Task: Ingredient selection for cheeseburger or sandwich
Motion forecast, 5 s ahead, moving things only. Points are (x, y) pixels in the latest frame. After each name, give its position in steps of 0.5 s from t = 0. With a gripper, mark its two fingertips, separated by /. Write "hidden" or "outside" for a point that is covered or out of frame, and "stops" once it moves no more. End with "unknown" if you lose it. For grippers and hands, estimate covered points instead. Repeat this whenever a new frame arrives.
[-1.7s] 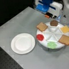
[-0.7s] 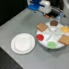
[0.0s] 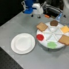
gripper: (33, 17)/(39, 18) (34, 22)/(40, 22) (37, 22)/(41, 20) (38, 22)/(42, 19) (39, 24)/(42, 22) (38, 25)/(41, 23) (38, 26)/(42, 23) (39, 26)/(42, 24) (39, 27)/(43, 24) (40, 27)/(43, 25) (41, 26)/(42, 25)

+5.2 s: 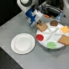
toast slice: (42, 26) (40, 25) (37, 24) (32, 23) (26, 26) (22, 32) (18, 38) (17, 40) (19, 40) (20, 40) (20, 41)
gripper: (41, 26)/(42, 25) (40, 24)/(40, 24) (37, 21)/(37, 21) (31, 20)/(32, 20) (25, 24)/(25, 24) (18, 34)/(18, 34) (15, 38)/(16, 38) (17, 39)/(17, 39) (18, 39)/(19, 38) (19, 39)/(19, 39) (19, 40)/(20, 40)

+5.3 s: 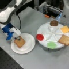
toast slice: (20, 42) (20, 42) (20, 42) (21, 42) (20, 42) (22, 43) (24, 44) (24, 44) (24, 44) stops
gripper: (19, 41)/(20, 41) (19, 41)/(20, 40) (20, 40)/(20, 40) (20, 40)/(21, 40) (19, 41)/(23, 40) (20, 42)/(24, 41) (22, 43)/(27, 42) (21, 39)/(27, 38) (19, 35)/(24, 34) (23, 30)/(28, 29) (34, 26)/(40, 27)

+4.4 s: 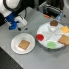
gripper: (21, 31)/(26, 30) (32, 26)/(38, 27) (38, 21)/(45, 22) (47, 18)/(55, 20) (53, 19)/(62, 22) (50, 22)/(59, 26) (49, 27)/(58, 31) (49, 27)/(57, 31) (50, 28)/(58, 32) (50, 27)/(58, 31) (49, 28)/(57, 33)

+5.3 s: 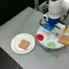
toast slice: (65, 40) (65, 40) (65, 40) (65, 40) (66, 38) (67, 35) (67, 34) (67, 32) (66, 31) stops
brown burger patty: hidden hidden hidden hidden hidden hidden hidden (45, 25) (43, 26) stops
red tomato slice: (40, 37) (40, 37) (40, 37) (40, 37) (41, 39) (43, 41) (45, 43) (47, 44) (49, 44) stops
green lettuce leaf: (52, 45) (52, 45) (52, 45) (52, 45) (54, 45) (58, 45) (60, 44) (62, 43) (64, 42) stops
gripper: (49, 30)/(57, 34) (49, 31)/(57, 36) (50, 31)/(57, 36) (49, 31)/(57, 36) (50, 32)/(59, 35) (49, 33)/(58, 34) (49, 34)/(58, 33) (49, 35)/(58, 32) (49, 35)/(57, 32) (49, 35)/(57, 32) (49, 35)/(57, 32)

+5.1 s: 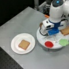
gripper: (49, 35)/(57, 32) (49, 34)/(58, 33) (50, 30)/(60, 28) (52, 25)/(63, 25) (53, 19)/(64, 21) (48, 15)/(58, 19) (44, 14)/(53, 17) (43, 14)/(52, 16) (40, 14)/(48, 16) (40, 17)/(46, 17) (40, 19)/(46, 17)

